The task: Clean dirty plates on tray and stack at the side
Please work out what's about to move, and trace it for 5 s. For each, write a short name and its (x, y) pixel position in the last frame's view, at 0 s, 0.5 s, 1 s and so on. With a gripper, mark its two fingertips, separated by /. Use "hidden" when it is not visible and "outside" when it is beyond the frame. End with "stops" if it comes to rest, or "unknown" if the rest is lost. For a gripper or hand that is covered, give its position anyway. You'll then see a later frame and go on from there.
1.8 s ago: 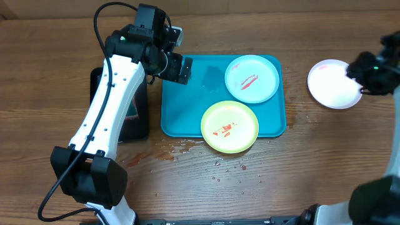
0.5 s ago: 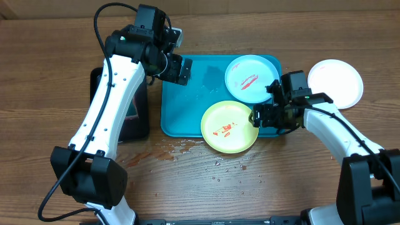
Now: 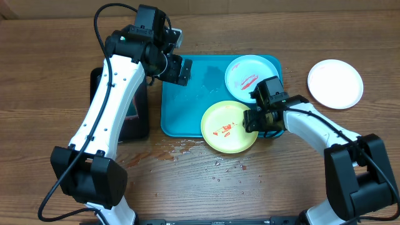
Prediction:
yellow plate: (229, 127) (225, 124) (214, 111) (201, 103) stops
robot's left gripper: (158, 70)/(188, 76) (158, 70)/(188, 76) (151, 70)/(181, 74) (138, 69)/(170, 71) (130, 73)/(163, 75) (102, 88)/(135, 84) (109, 106)/(138, 99) (113, 98)/(138, 92) (117, 102)/(140, 96) (120, 99)/(139, 94) (127, 101)/(135, 98)
robot's right gripper: (246, 124)/(262, 123) (253, 121)/(253, 121) (242, 110)/(242, 110) (228, 104)/(228, 104) (221, 102)/(230, 104) (225, 95)/(251, 95) (232, 105)/(261, 101) stops

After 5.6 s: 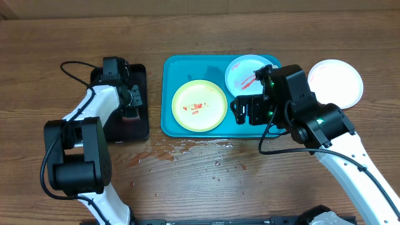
green and pink sponge: (130, 108) (120, 98) (114, 90) (114, 89) (115, 89) (118, 89) (143, 88) (167, 93) (191, 98) (199, 101) (190, 104)
robot's left gripper: (131, 103)/(131, 103) (115, 78)/(115, 78) (111, 81)/(111, 81) (111, 80)/(111, 80) (111, 80)/(111, 80) (115, 80)/(115, 80) (172, 67)/(172, 67) (190, 84)/(190, 84) (202, 89)/(202, 89) (202, 92)/(202, 92) (184, 97)/(184, 97)
robot's right gripper: (232, 106)/(262, 102) (227, 107)/(256, 106) (226, 112)/(252, 113) (226, 111)/(252, 113) (228, 112)/(246, 114) (226, 109)/(237, 111) (225, 106)/(233, 108) (227, 107)/(227, 107) (225, 103)/(225, 103) (225, 105)/(225, 105) (224, 106)/(224, 106)

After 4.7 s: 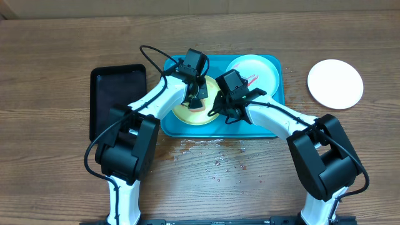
green and pink sponge: (197, 101) (184, 106) (196, 101) (203, 94) (204, 96) (192, 99) (181, 103) (184, 97) (195, 96) (203, 96) (201, 98)
robot's left gripper: (193, 94)/(193, 94) (183, 99)/(183, 99) (198, 92)/(198, 92) (206, 86)/(206, 86) (206, 90)/(206, 90) (185, 97)/(185, 97) (174, 98)/(174, 98) (185, 90)/(185, 90) (199, 88)/(200, 88) (207, 88)/(207, 88) (202, 90)/(202, 90)

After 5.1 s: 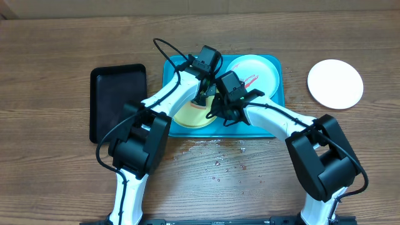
green and pink sponge: (201, 99) (184, 103) (181, 104) (194, 98) (201, 100) (202, 101) (189, 99) (166, 98) (141, 98) (119, 99) (122, 107)
robot's left gripper: (198, 92)/(198, 92) (177, 99)/(177, 99) (178, 96)/(178, 96) (194, 90)/(195, 90) (205, 94)/(205, 94) (201, 95)/(201, 95) (183, 93)/(183, 93) (176, 92)/(177, 92) (159, 61)/(159, 61) (116, 94)/(116, 94) (105, 106)/(133, 99)

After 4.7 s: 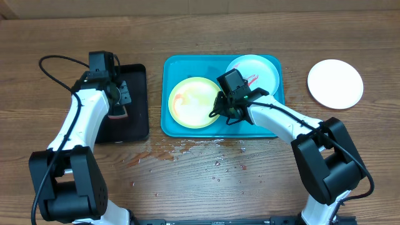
yellow plate: (195, 103) (197, 104) (200, 96) (205, 76) (211, 55) (212, 43) (207, 44) (203, 52) (204, 59) (235, 58) (295, 48)
green and pink sponge: (118, 106) (125, 107) (130, 108) stops
robot's left gripper: (116, 99)/(116, 99) (106, 106)/(135, 99) (102, 79)/(134, 71) (103, 81)/(135, 73) (104, 81)/(136, 73) (106, 78)/(138, 70) (107, 78)/(139, 70) (107, 78)/(139, 70) (107, 78)/(139, 70) (107, 82)/(139, 74) (107, 82)/(139, 74)
robot's right gripper: (224, 107)/(224, 107) (225, 109)/(225, 109) (231, 93)/(231, 93) (249, 70)/(249, 70) (238, 56)/(238, 56) (235, 45)/(235, 45) (228, 45)/(228, 45) (223, 47)/(223, 47) (226, 56)/(226, 56) (250, 59)/(250, 59) (359, 63)/(359, 63)

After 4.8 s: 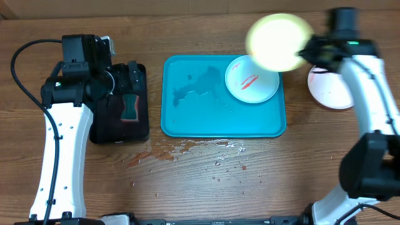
yellow plate: (279, 43) (318, 57) (340, 68) (338, 75) (335, 82) stops
light blue plate: (252, 79) (252, 79) (252, 79) (252, 79) (252, 79) (252, 79) (252, 79) (249, 79) (244, 78) (231, 85) (221, 93)
robot's right gripper: (315, 56)/(315, 56) (375, 78)/(375, 78) (366, 88)/(367, 88) (361, 84)/(368, 93) (305, 72)/(314, 77) (262, 81)/(278, 90) (259, 84)/(280, 99) (261, 90)/(273, 99) (265, 95)/(265, 95) (257, 101)/(257, 101) (247, 104)/(248, 105)

